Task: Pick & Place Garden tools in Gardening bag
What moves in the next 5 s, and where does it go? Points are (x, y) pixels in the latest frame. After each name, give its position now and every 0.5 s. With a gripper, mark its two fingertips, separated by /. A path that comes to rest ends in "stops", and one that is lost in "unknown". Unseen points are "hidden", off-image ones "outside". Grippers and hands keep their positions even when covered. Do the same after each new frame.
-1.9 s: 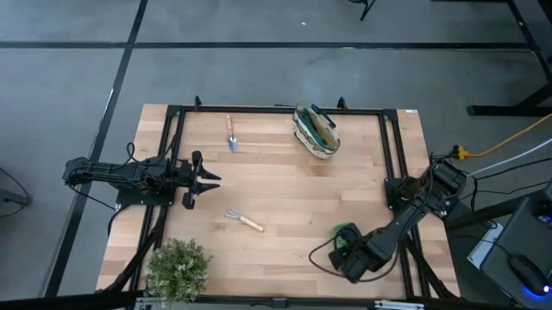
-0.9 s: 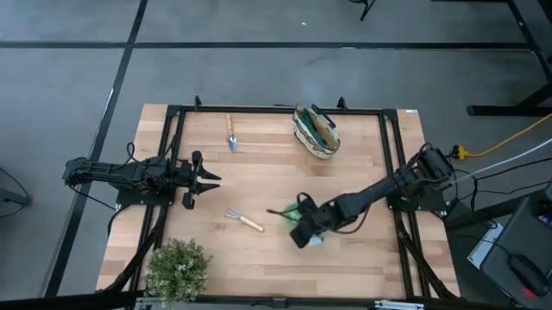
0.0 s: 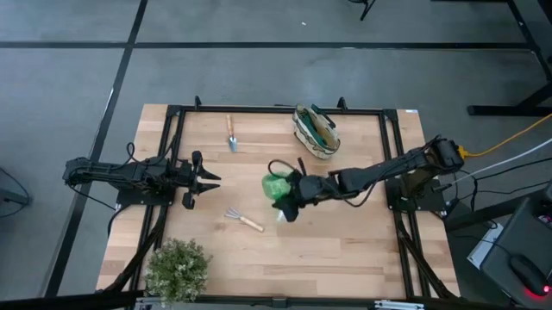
green spray bottle: (277, 191) (288, 148) (306, 121) (317, 107) (320, 111) (320, 112) (319, 113) (322, 110) (323, 112) (323, 113) (320, 117)
robot's right gripper: (273, 204)/(277, 200) (279, 162)/(283, 157) (297, 127)/(302, 123) (311, 117)/(318, 114) (317, 122)/(324, 119) (314, 129)/(321, 125) (315, 126)/(323, 124) (321, 118)/(329, 115) (325, 122)/(332, 118) (323, 123)/(332, 119) (322, 128)/(331, 122)

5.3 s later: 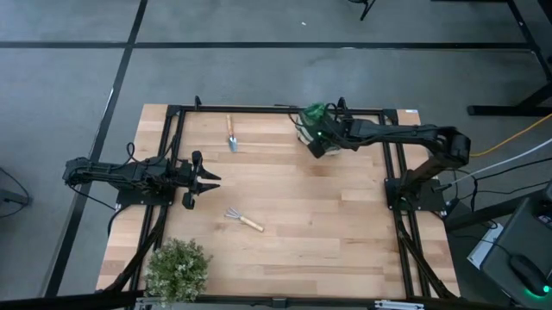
green spray bottle: (318, 119) (318, 123) (319, 125) (320, 127) (322, 128) (325, 130) stops
robot's right gripper: (322, 136)/(329, 132) (324, 143)/(331, 138) (327, 140)/(334, 135) (312, 117)/(317, 114) (318, 133)/(322, 130) (317, 127)/(322, 125) (302, 161)/(305, 157) (284, 204)/(286, 198) (263, 223)/(265, 214) (264, 232)/(265, 222) (266, 229)/(267, 217)

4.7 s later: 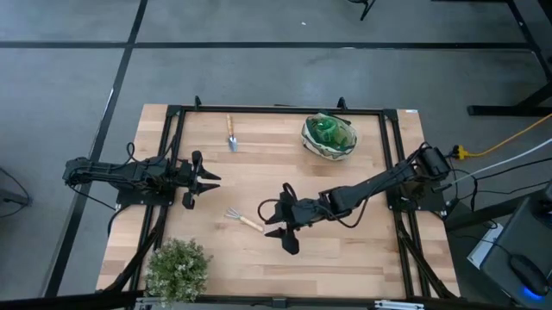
hand rake with wooden handle: (244, 220) (244, 220) (244, 220) (244, 220) (244, 220) (245, 220) (247, 222) (256, 220) (282, 214) (306, 210) (323, 208)
robot's right gripper: (266, 235)/(266, 224) (268, 223)/(269, 211) (263, 226)/(264, 215) (261, 230)/(262, 219) (261, 234)/(262, 223) (256, 235)/(256, 224) (256, 228)/(257, 223) (266, 229)/(268, 226) (295, 222)/(297, 220) (331, 213)/(332, 211) (353, 221)/(356, 218)

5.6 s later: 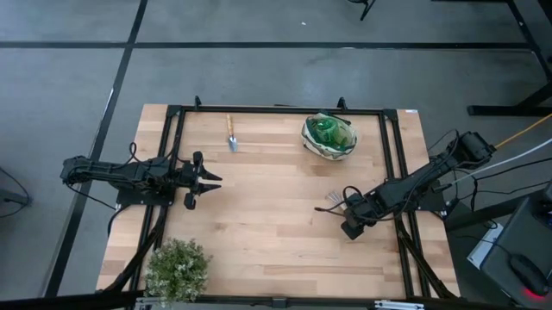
robot's left gripper: (222, 180)/(221, 186) (222, 180)/(221, 186) (222, 172)/(222, 179) (219, 160)/(220, 164) (216, 151)/(215, 152) (219, 150)/(222, 151) (227, 133)/(232, 134) (229, 131)/(236, 132) (227, 123)/(237, 124) (225, 125)/(235, 126) (226, 133)/(235, 133)
robot's right gripper: (354, 232)/(364, 224) (344, 239)/(353, 233) (317, 219)/(324, 211) (299, 183)/(306, 172) (298, 175)/(306, 165) (298, 170)/(306, 161) (297, 166)/(305, 157) stops

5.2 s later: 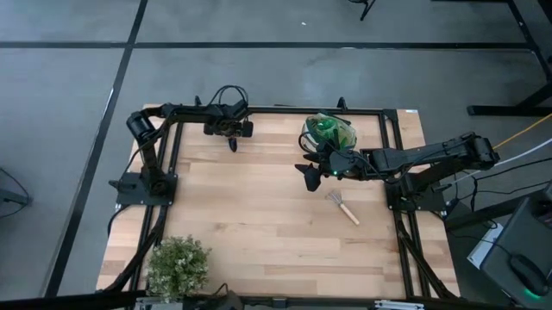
trowel with wooden handle: (231, 133) (239, 149) (253, 165) (274, 180) (291, 191) (300, 196) (307, 205) stops
robot's left gripper: (229, 133)/(235, 134) (239, 142)/(241, 144) (257, 167)/(258, 170) (284, 185)/(283, 188) (297, 200)/(296, 203) (313, 205)/(312, 210) (317, 194)/(318, 203) (318, 200)/(319, 210) (298, 202)/(296, 213) (260, 183)/(258, 194) (230, 171)/(229, 183)
robot's right gripper: (296, 165)/(304, 156) (296, 165)/(304, 156) (294, 164)/(302, 156) (287, 156)/(293, 149) (289, 148)/(289, 142) (286, 166)/(286, 158) (289, 185)/(286, 176) (290, 188)/(287, 179) (290, 191)/(288, 181) (291, 193)/(290, 184) (293, 196)/(294, 187)

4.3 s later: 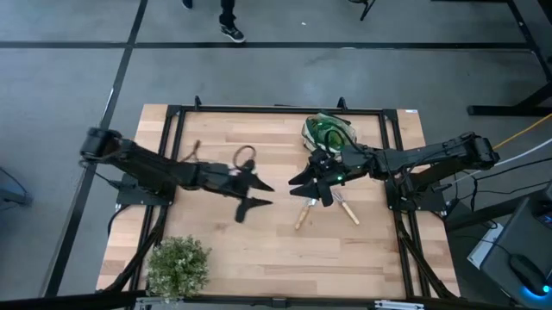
robot's left gripper: (275, 191)/(273, 203) (240, 176)/(239, 188) (222, 170)/(220, 181) (218, 164)/(217, 175) (218, 159)/(218, 169) stops
robot's right gripper: (290, 192)/(289, 183) (292, 195)/(292, 186) (294, 197)/(296, 188) (293, 192)/(295, 181) (306, 198)/(310, 187) (331, 202)/(339, 193) (337, 205)/(345, 196) (337, 205)/(345, 196) (338, 205)/(346, 196) (344, 208)/(352, 199) (346, 206)/(353, 194)

